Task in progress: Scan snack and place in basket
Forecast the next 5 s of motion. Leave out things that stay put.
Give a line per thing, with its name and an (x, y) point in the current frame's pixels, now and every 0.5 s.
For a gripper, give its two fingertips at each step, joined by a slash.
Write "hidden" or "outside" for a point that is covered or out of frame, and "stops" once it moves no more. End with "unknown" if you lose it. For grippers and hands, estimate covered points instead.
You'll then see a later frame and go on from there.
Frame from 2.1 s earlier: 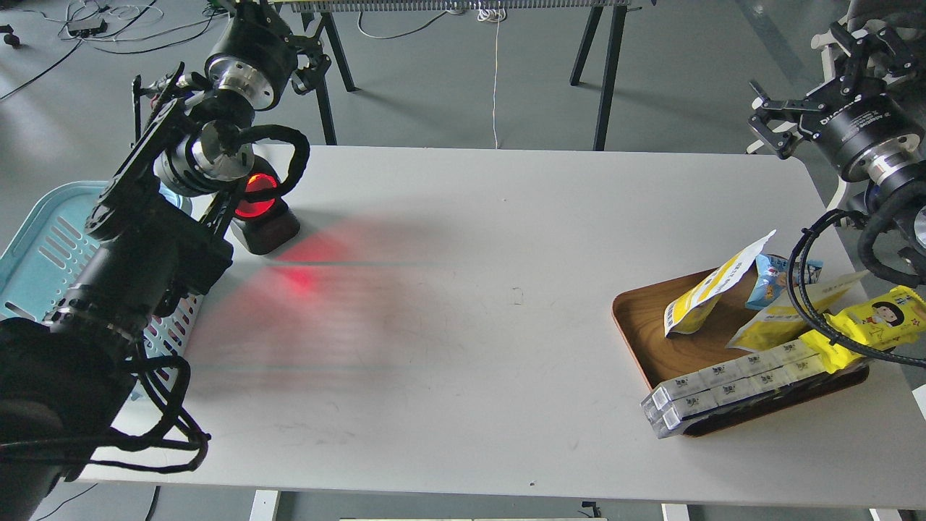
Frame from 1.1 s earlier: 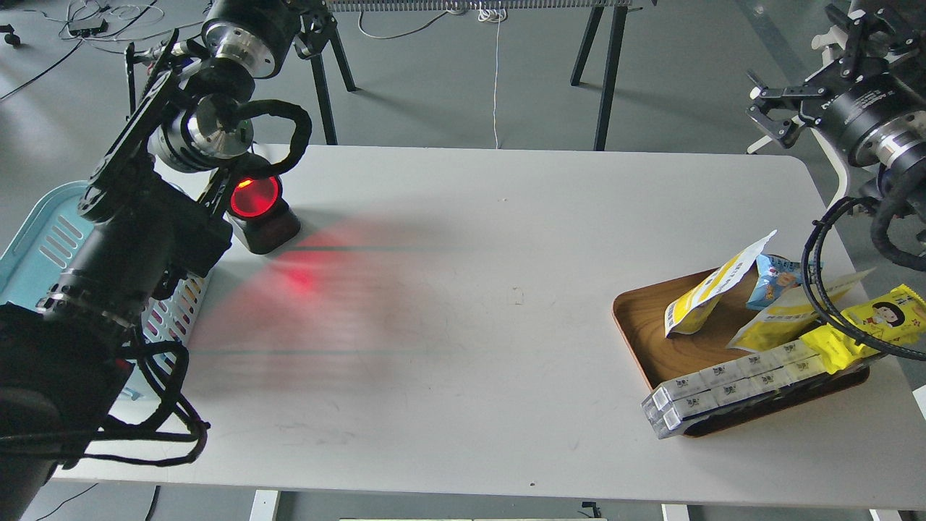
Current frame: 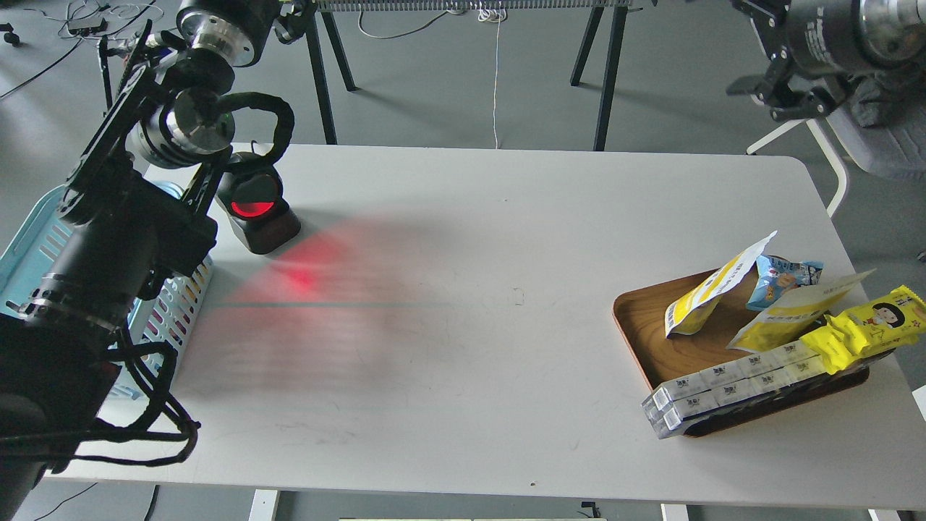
yellow and white snack pouch: (715, 288) (715, 288) (715, 288) (714, 289) (711, 284) (697, 240) (599, 166) (474, 227) (453, 259) stops
robot's right gripper: outside/(727, 81) (732, 168)/(777, 231) (721, 204)/(764, 260) (713, 259)/(733, 285) (719, 281)/(719, 281) (713, 208)/(713, 209) (607, 118)/(607, 118) (479, 202)/(479, 202) (448, 226)/(464, 252) (441, 154)/(473, 213) outside/(627, 19)

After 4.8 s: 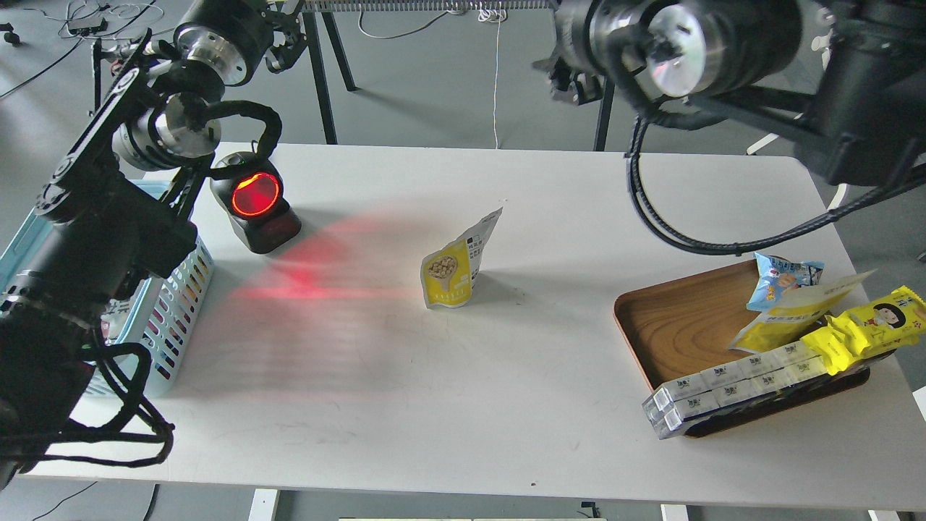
yellow and white snack pouch: (457, 263) (457, 263) (457, 263) (457, 263) (457, 263) (456, 261) (449, 226) (363, 169) (323, 201) (315, 235) (315, 233)
robot's left gripper: outside/(303, 17) outside (256, 39)/(194, 36) (424, 233)/(376, 185) (449, 249)/(414, 213) (427, 242)/(427, 242) (429, 224)/(429, 224) (316, 133)/(316, 133) (276, 183)/(276, 183) (278, 217)/(278, 217) (279, 209)/(279, 209)
robot's right gripper: outside/(548, 65) outside/(756, 16) (842, 31)/(773, 83) (824, 63)/(759, 113) (823, 53)/(757, 104) (801, 59)/(738, 109) (801, 56)/(738, 105) (803, 48)/(738, 99) (802, 42)/(737, 94) stops

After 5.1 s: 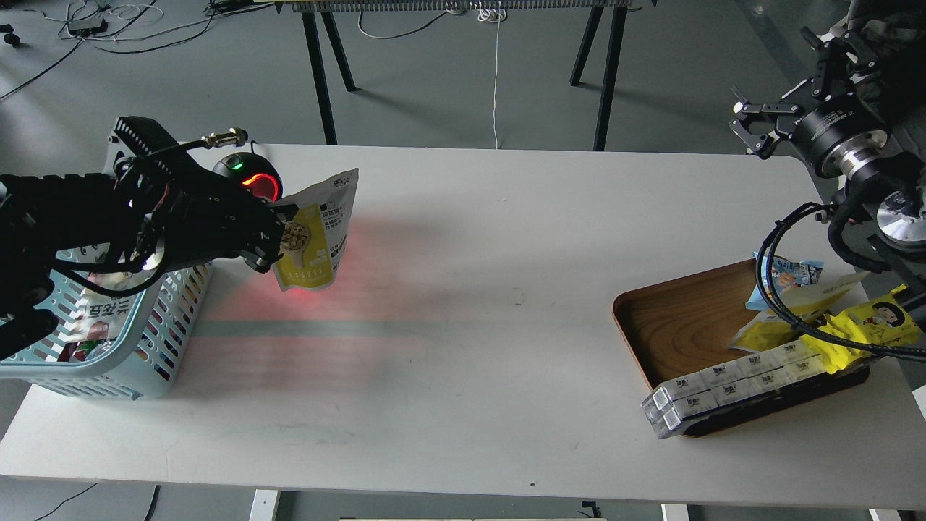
yellow and white snack pouch: (315, 232) (344, 232) (341, 215) (340, 199) (333, 206) (301, 212) (309, 189) (251, 111) (68, 124) (26, 209) (43, 261)
robot's left gripper: (279, 209)/(279, 209) (307, 208)/(307, 208) (305, 194)/(305, 194) (301, 180)/(301, 180) (297, 193)/(297, 193) (259, 199)/(259, 199) (266, 164)/(266, 164) (210, 76)/(210, 76) outside outside outside
robot's right gripper: (798, 43)/(733, 94) (794, 45)/(730, 95) (793, 45)/(729, 96) (792, 46)/(729, 97) (791, 47)/(728, 97) (790, 47)/(727, 98) (786, 47)/(724, 99) (789, 50)/(727, 102) (783, 52)/(722, 103) stops

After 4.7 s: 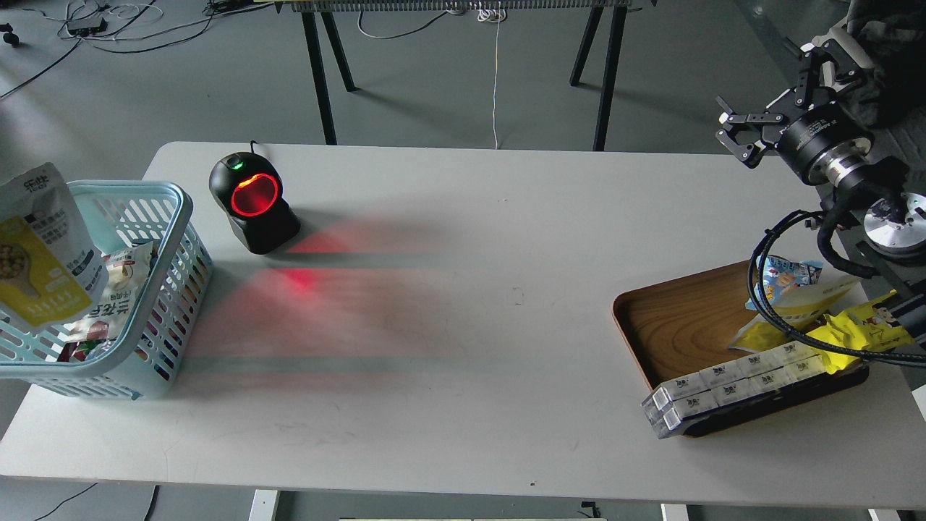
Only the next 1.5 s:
yellow and white snack pouch: (40, 249) (45, 273) (49, 298) (52, 316)
robot's left gripper: outside outside (15, 27)/outside outside
robot's right gripper: (779, 53)/(718, 104) (779, 52)/(719, 104) (781, 49)/(720, 101) (796, 24)/(730, 78)

